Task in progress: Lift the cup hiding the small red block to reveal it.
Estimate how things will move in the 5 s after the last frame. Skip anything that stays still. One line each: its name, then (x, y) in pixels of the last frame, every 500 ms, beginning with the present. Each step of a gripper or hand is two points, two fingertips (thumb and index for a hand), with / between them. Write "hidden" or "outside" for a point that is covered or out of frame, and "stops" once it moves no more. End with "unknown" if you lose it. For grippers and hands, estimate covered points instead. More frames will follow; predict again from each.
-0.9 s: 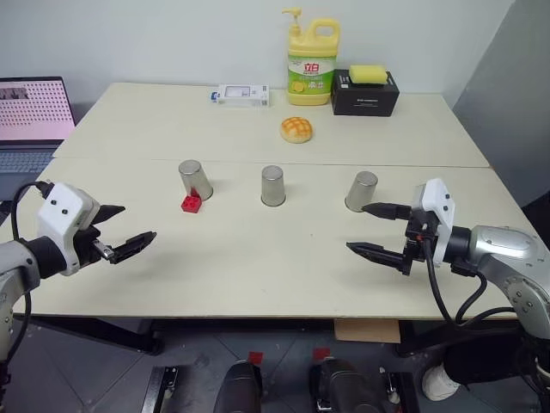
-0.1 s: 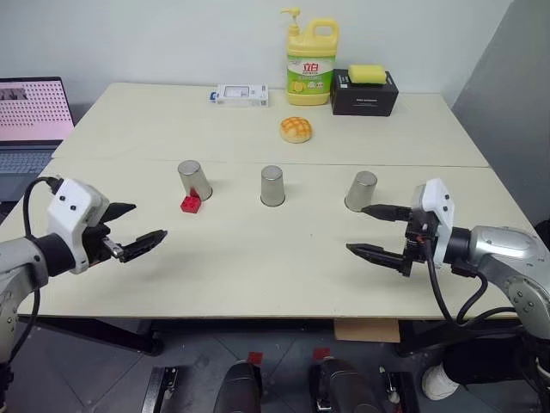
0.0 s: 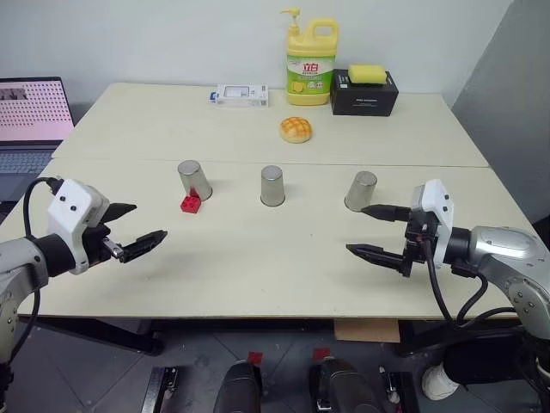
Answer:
small red block: (191, 204) (191, 204) (191, 204) (191, 204) hidden hidden hidden hidden hidden hidden (275, 193)
metal cup: (195, 180) (195, 180) (195, 180) (195, 180) (188, 188) (237, 183) (276, 185) (276, 185) (276, 185) (276, 185) (283, 146)
metal cup: (272, 186) (272, 186) (272, 186) (272, 186) (272, 186) (232, 186) (186, 180) stops
left gripper: (137, 206)/(168, 231) (137, 207)/(168, 232) (137, 207)/(168, 233) (137, 207)/(168, 233) (137, 207)/(168, 233) (140, 206)/(170, 232) (149, 201)/(177, 229) (171, 198)/(195, 228) (172, 200)/(196, 231) (173, 200)/(197, 231) (180, 200)/(203, 231)
right gripper: (360, 210)/(345, 245) (359, 212)/(345, 248) (358, 214)/(345, 251) (357, 216)/(345, 254) (357, 216)/(345, 254) (358, 215)/(345, 252) (356, 207)/(340, 243) (293, 156)/(269, 182) (279, 166)/(260, 178) (282, 175)/(266, 184) (290, 136)/(273, 146)
hand on the left: outside outside outside (247, 144)/(223, 135) (208, 182)/(185, 163) (245, 186)/(223, 169) (294, 190)/(260, 177) outside outside outside outside
hand on the right: outside outside outside outside (320, 138)/(300, 148) (254, 164)/(234, 177) (191, 175)/(164, 202) (493, 142)/(473, 143) outside outside outside

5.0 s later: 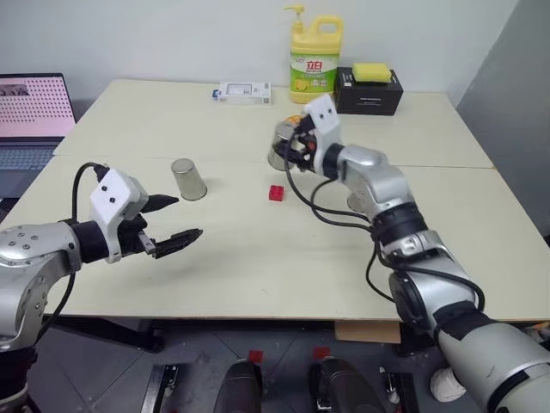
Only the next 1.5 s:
metal cup: (283, 146) (304, 173) (315, 184) (317, 185)
right gripper: (290, 136)/(273, 146) (308, 161)/(288, 170) (321, 157)/(300, 177) (335, 178)/(317, 209)

